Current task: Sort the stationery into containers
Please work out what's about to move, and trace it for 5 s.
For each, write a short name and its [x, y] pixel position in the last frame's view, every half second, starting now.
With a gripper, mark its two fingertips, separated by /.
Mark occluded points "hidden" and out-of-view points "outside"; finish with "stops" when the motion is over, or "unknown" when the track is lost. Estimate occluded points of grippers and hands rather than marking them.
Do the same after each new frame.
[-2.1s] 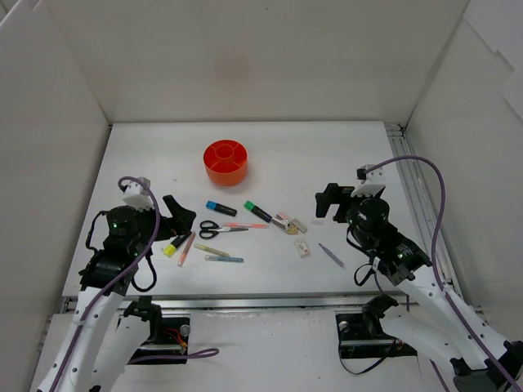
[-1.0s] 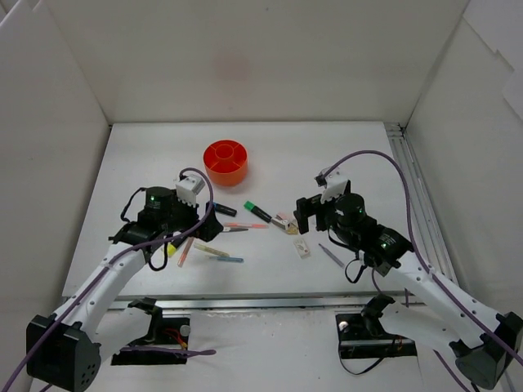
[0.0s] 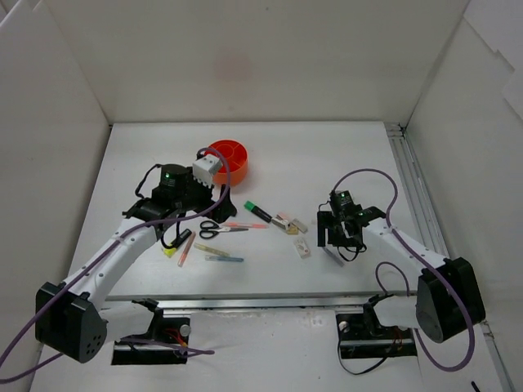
purple pen: [332, 256] [332, 256] [331, 251] [329, 243] [361, 229] [362, 231] [362, 231] [362, 231] hidden hidden hidden
clear pen cap: [317, 222] [317, 222] [317, 222] [317, 222] [317, 222] hidden hidden hidden hidden [270, 191] hidden
robot's left gripper: [214, 195]/[236, 208] [224, 183]/[244, 197] [225, 178]/[245, 194] [244, 172]/[259, 194] [304, 186]/[305, 211] [319, 204]/[319, 224] [319, 210]/[321, 225] [321, 223]/[321, 223] [309, 204]/[309, 205] [264, 209]/[264, 210] [242, 218]/[243, 219]
robot's right gripper: [321, 245]/[341, 245] [324, 255]/[338, 256] [330, 260]/[331, 260] [325, 249]/[326, 249] [361, 224]/[362, 224] [361, 226]/[362, 226] [360, 226]/[361, 226] [360, 226]/[361, 226] [360, 199]/[361, 199] [312, 169]/[313, 167] [283, 199]/[283, 198]

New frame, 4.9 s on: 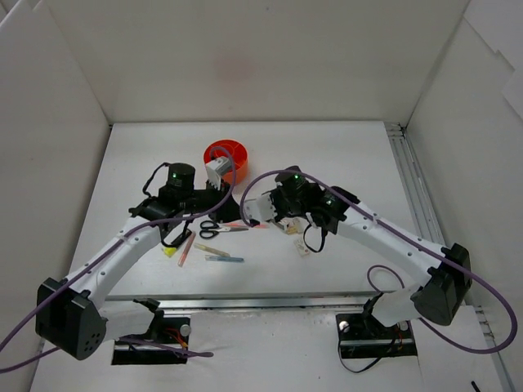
purple pen: hidden hidden hidden hidden [265, 220] [265, 224] [256, 241] hidden [240, 215] [241, 172] [234, 150]
clear pen cap: hidden hidden hidden hidden [248, 236] [251, 239] [245, 254] hidden [230, 218] [231, 165] [229, 137]
robot's left gripper: [247, 213]/[248, 213] [247, 225]/[247, 226] [250, 225]/[250, 226] [252, 227]/[252, 228] [254, 230]/[254, 230] [255, 233]/[255, 233] [264, 213]/[264, 213] [264, 186]/[264, 186] [217, 172]/[235, 179] [162, 205]/[187, 199] [160, 225]/[184, 216]
robot's right gripper: [282, 191]/[281, 190] [277, 202]/[277, 201] [271, 209]/[270, 208] [268, 212]/[268, 211] [265, 219]/[264, 218] [265, 224]/[264, 224] [264, 233]/[263, 232] [248, 257]/[247, 256] [248, 224]/[247, 222] [243, 174]/[243, 173] [234, 155]/[234, 155]

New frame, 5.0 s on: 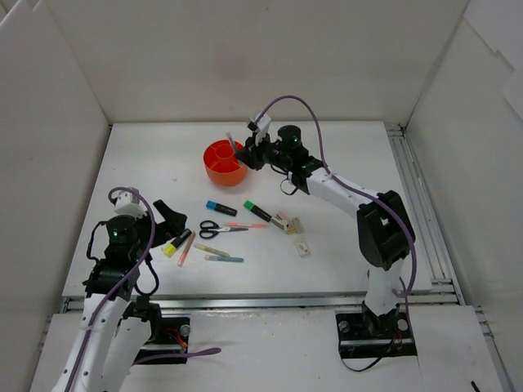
purple pen: [235, 150] [233, 149] [222, 155] [221, 165] [221, 170] stops
clear pen cap: [230, 137] [227, 138] [215, 145] [214, 156] [212, 166] stops
thin pink pen: [245, 225] [245, 225] [245, 225] [245, 225] [245, 225] [245, 225] [245, 225] [245, 225] [246, 222] [238, 206] [215, 157]
robot's left gripper: [159, 225]/[184, 215] [161, 226]/[185, 217] [162, 227]/[186, 218] [162, 227]/[187, 219] [164, 227]/[189, 220] [167, 234]/[191, 224] [164, 237]/[188, 226] [163, 237]/[187, 225] stops
robot's right gripper: [234, 155]/[234, 155] [231, 155]/[232, 154] [218, 161]/[219, 160] [217, 169]/[222, 162] [216, 182]/[230, 161] [234, 231]/[245, 206] [249, 238]/[254, 215] [253, 227]/[254, 215] [253, 225]/[253, 224] [246, 207]/[246, 206] [220, 166]/[221, 166]

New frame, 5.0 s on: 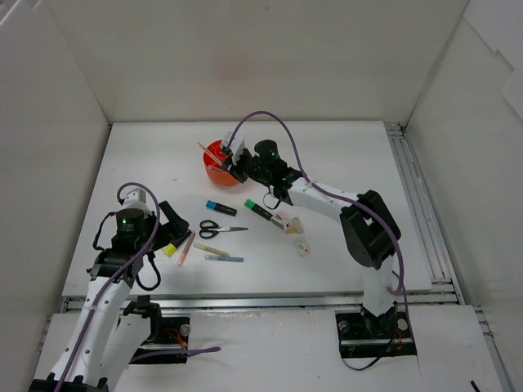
thin pink pen: [215, 158] [210, 155] [214, 161] [216, 169] [216, 170] [216, 170] [216, 170] [216, 170] [216, 170] [216, 170] hidden
pale yellow pen: [212, 250] [212, 250] [212, 250] [212, 250] [212, 250] [212, 250] [212, 250] [212, 250] [214, 248] [223, 238] [235, 217]
robot's left gripper: [161, 234]/[186, 223] [157, 237]/[182, 225] [158, 238]/[183, 225] [159, 238]/[183, 225] [164, 241]/[188, 228] [180, 247]/[204, 234] [186, 250]/[207, 234] [196, 253]/[213, 238] [206, 248]/[213, 242] [217, 239]/[218, 239] [234, 213]/[235, 213]
robot's right gripper: [221, 166]/[222, 165] [215, 161]/[216, 160] [219, 166]/[219, 166] [219, 171]/[222, 162] [222, 178]/[236, 156] [234, 236]/[249, 213] [297, 214]/[327, 209] [309, 220]/[339, 218] stops

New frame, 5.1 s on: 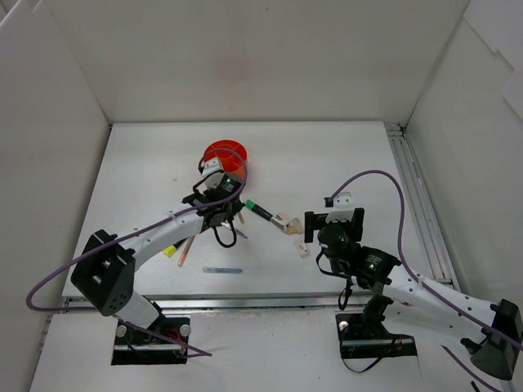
pale yellow pen: [237, 209] hidden hidden hidden hidden hidden [221, 167] stops
light blue pen: [222, 270] [222, 270] [222, 270] [222, 270] [222, 270] [222, 270] [222, 270] hidden hidden hidden [226, 173]
robot's left gripper: [235, 203]/[235, 203] [212, 146]/[213, 146] [207, 151]/[208, 151] [209, 156]/[209, 156] [210, 165]/[214, 160] [203, 169]/[222, 149] [175, 203]/[202, 191] [157, 245]/[183, 229] [155, 249]/[180, 232] [153, 250]/[178, 233] [158, 248]/[184, 233]
robot's right gripper: [310, 221]/[341, 219] [311, 221]/[342, 219] [313, 221]/[343, 219] [315, 220]/[346, 219] [316, 221]/[347, 219] [304, 226]/[334, 219] [245, 268]/[258, 242] [210, 287]/[214, 263] [212, 274]/[212, 272] [222, 235]/[222, 234] [219, 173]/[220, 171]

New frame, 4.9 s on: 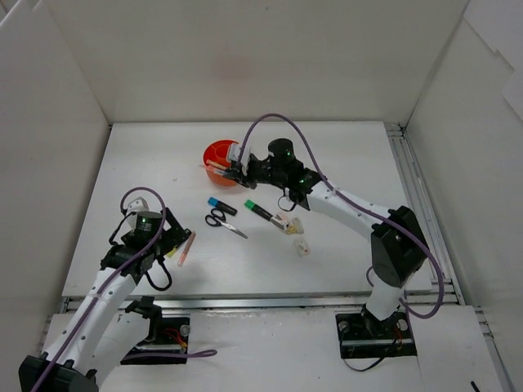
light blue pen: [226, 174] [223, 169] [220, 164] [219, 163] [220, 167] [221, 168] [221, 168] [221, 168] hidden hidden hidden
orange pen: [186, 249] [186, 249] [186, 249] [186, 249] [186, 249] [190, 248] [194, 246] [199, 244] [211, 232] [226, 215] [235, 201]
robot's left gripper: [158, 248]/[183, 232] [161, 252]/[187, 237] [161, 252]/[186, 237] [161, 255]/[186, 240] [163, 256]/[189, 242] [177, 260]/[195, 253] [183, 255]/[196, 252] [196, 251]/[197, 251] [209, 242]/[209, 242] [226, 216]/[227, 216] [244, 195]/[245, 196]
robot's right gripper: [222, 176]/[223, 175] [209, 163]/[209, 161] [207, 162]/[208, 161] [210, 165]/[210, 154] [213, 173]/[217, 148] [243, 150]/[260, 134] [266, 165]/[285, 154] [283, 161]/[305, 153] [286, 170]/[307, 159] [266, 204]/[283, 180] [265, 206]/[283, 180]

